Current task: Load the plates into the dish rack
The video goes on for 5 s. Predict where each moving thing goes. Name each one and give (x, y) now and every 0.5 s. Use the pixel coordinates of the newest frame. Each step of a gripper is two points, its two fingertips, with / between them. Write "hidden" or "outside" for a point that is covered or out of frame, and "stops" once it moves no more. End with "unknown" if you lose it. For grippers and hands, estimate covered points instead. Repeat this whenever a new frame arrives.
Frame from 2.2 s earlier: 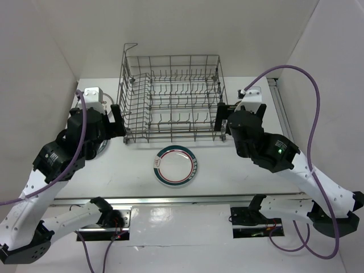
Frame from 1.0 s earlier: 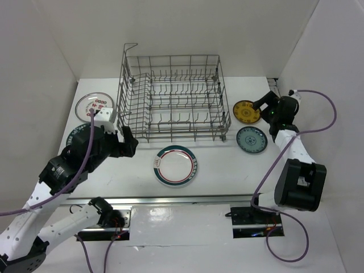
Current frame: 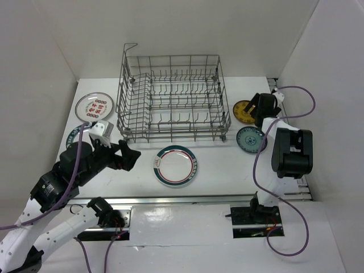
small yellow plate: (247, 112) (247, 112) (246, 112) (245, 111) (249, 100) (253, 87) (237, 56) (228, 57) (221, 61) (217, 63) (216, 65)
robot's right gripper: (250, 108)/(263, 117) (252, 110)/(265, 119) (252, 114)/(263, 122) (256, 113)/(259, 115) (258, 111)/(258, 111) (269, 90)/(269, 90) (259, 57)/(259, 57) (229, 60)/(229, 60) (228, 59)/(228, 59) (221, 60)/(221, 60) (222, 61)/(222, 61)

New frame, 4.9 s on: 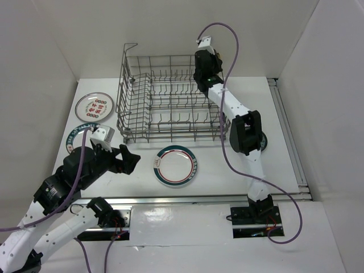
small yellow plate: (216, 64) (215, 66) hidden hidden (209, 78) stops
robot's right gripper: (221, 61)/(221, 61) (220, 62)/(220, 62) (212, 66)/(218, 64) (212, 68)/(229, 65) (260, 92)/(284, 103) (250, 146)/(265, 161) (249, 155)/(260, 171) (251, 152)/(259, 169) (254, 141)/(260, 157) (254, 136)/(260, 151) (254, 142)/(258, 151)

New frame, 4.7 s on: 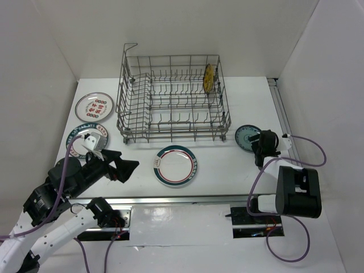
small blue patterned plate: (250, 139) (249, 137) (248, 136) (254, 127) (262, 98) hidden (210, 63) (208, 64) (203, 66) stops
robot's right gripper: (254, 138)/(259, 151) (255, 146)/(258, 151) (256, 148)/(256, 148) (262, 145)/(262, 146) (276, 106)/(276, 107) (233, 60)/(234, 60) (214, 64)/(214, 64) (213, 61)/(214, 61) (205, 68)/(205, 68) (206, 66)/(207, 66) (208, 65)/(209, 65)

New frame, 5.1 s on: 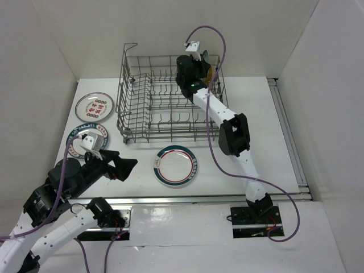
small blue patterned plate: (205, 65) (206, 66) (202, 72) (199, 77) stops
white plate with green and red rings: (175, 165) (175, 165) (175, 165) (175, 165) (175, 165) (175, 165) (175, 165) (176, 165) (179, 167) (174, 155) (170, 160)
robot's left gripper: (119, 152)/(137, 159) (119, 152)/(136, 159) (119, 152)/(136, 159) (119, 152)/(136, 159) (134, 165)/(150, 165) (143, 180)/(156, 175) (152, 173)/(162, 169) (155, 170)/(161, 167) (160, 167)/(160, 167) (155, 153)/(155, 153) (146, 155)/(147, 155)
robot's right gripper: (209, 65)/(210, 65) (210, 66)/(210, 66) (206, 70)/(207, 70) (196, 70)/(212, 71) (189, 67)/(215, 66) (186, 109)/(213, 101) (181, 121)/(205, 111) (184, 123)/(208, 113) (188, 123)/(212, 114) (200, 127)/(220, 121) (205, 128)/(217, 118)

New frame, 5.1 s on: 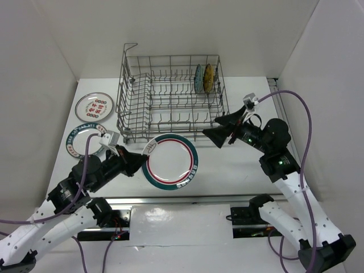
white plate with green and red rings: (169, 162) (178, 161) (177, 157) (205, 108) (214, 102) hidden (214, 102) (213, 103) (213, 103) hidden (213, 104)
robot's left gripper: (147, 156)/(147, 156) (154, 154)/(155, 154) (150, 148)/(160, 154) (153, 152)/(165, 160) (151, 158)/(163, 166) (149, 161)/(161, 169) (148, 162)/(160, 169) (124, 160)/(139, 155) (100, 168)/(108, 152) (106, 168)/(113, 151) (111, 166)/(113, 149)
robot's right gripper: (203, 130)/(214, 119) (185, 152)/(193, 138) (188, 148)/(188, 147) (216, 106)/(217, 106) (220, 99)/(222, 99) (229, 85)/(231, 85) (220, 93)/(221, 93) (206, 95)/(225, 96) (194, 85)/(219, 85) (190, 96)/(217, 93) (183, 104)/(209, 99)

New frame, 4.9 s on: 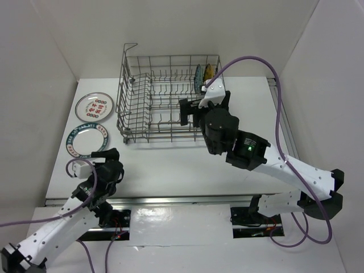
white plate with green lettered rim: (87, 140) (87, 140) (87, 140) (87, 140) (87, 139) (87, 137) (90, 136) (83, 126) (59, 91) (92, 91) (123, 96)
robot's left gripper: (111, 166)/(113, 149) (106, 164)/(106, 147) (102, 162)/(101, 146) (98, 157)/(96, 142) (96, 154)/(94, 142) (95, 154)/(95, 151) (94, 153)/(94, 151) (85, 141)/(85, 139) (59, 115)/(60, 113) (83, 114)/(85, 113) (106, 117)/(107, 117)
robot's right gripper: (183, 103)/(210, 98) (179, 109)/(205, 102) (176, 114)/(202, 106) (177, 116)/(202, 107) (176, 117)/(201, 108) (178, 117)/(203, 108) (178, 118)/(203, 108) (177, 119)/(202, 109) (177, 106)/(200, 97) (173, 93)/(180, 81) (154, 93)/(159, 77)

